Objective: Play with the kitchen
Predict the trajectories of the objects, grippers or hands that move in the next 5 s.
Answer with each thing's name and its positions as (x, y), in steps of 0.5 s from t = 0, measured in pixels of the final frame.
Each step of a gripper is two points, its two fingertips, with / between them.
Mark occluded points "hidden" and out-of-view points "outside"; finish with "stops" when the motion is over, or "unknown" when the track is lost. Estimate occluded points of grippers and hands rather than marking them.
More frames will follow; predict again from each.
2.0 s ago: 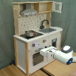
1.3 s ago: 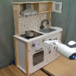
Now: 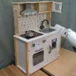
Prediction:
gripper: (57, 25)/(63, 28) (66, 18)/(71, 22) (73, 11)/outside outside outside outside outside outside outside outside outside

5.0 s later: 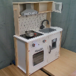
white toy microwave door: (57, 7) (57, 7) (57, 7) (57, 7) (57, 7) (57, 7) (56, 7) (54, 7) (52, 7) (50, 7) (49, 7)
gripper: outside outside outside (75, 4)/(75, 4) (71, 6)/(71, 6) (65, 7)/(65, 7) (62, 7)/(62, 7) (58, 7)/(58, 7) (54, 6)/(54, 6) (51, 6)/(51, 6) (49, 7)/(49, 7)

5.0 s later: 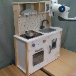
white toy microwave door: (49, 7) (48, 7) (47, 7) (46, 7) stops
gripper: (49, 7)/(49, 7) (47, 7)/(47, 7) (45, 7)/(45, 7) (44, 6)/(44, 6) (44, 4)/(44, 4) (45, 1)/(45, 5) outside/(45, 6) outside/(47, 6) outside/(48, 7) (48, 2)/(49, 9) (47, 3)/(50, 10)

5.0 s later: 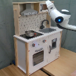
gripper: (47, 3)/(50, 10) (46, 6)/(50, 12) (44, 12)/(48, 16) (41, 22)/(46, 24) (39, 32)/(45, 33) (39, 41)/(44, 41) (38, 44)/(44, 42) (36, 44)/(42, 42) (35, 45)/(40, 43) (32, 46)/(37, 44) (30, 47)/(35, 45)

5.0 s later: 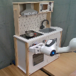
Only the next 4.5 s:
gripper: (30, 47)/(35, 45) (33, 45)/(33, 45) (33, 45)/(33, 45) (33, 45)/(33, 45) (33, 45)/(33, 45) (33, 45)/(33, 45) (33, 45)/(33, 45) (33, 45)/(33, 45) (33, 45)/(33, 46) (32, 43)/(34, 48)

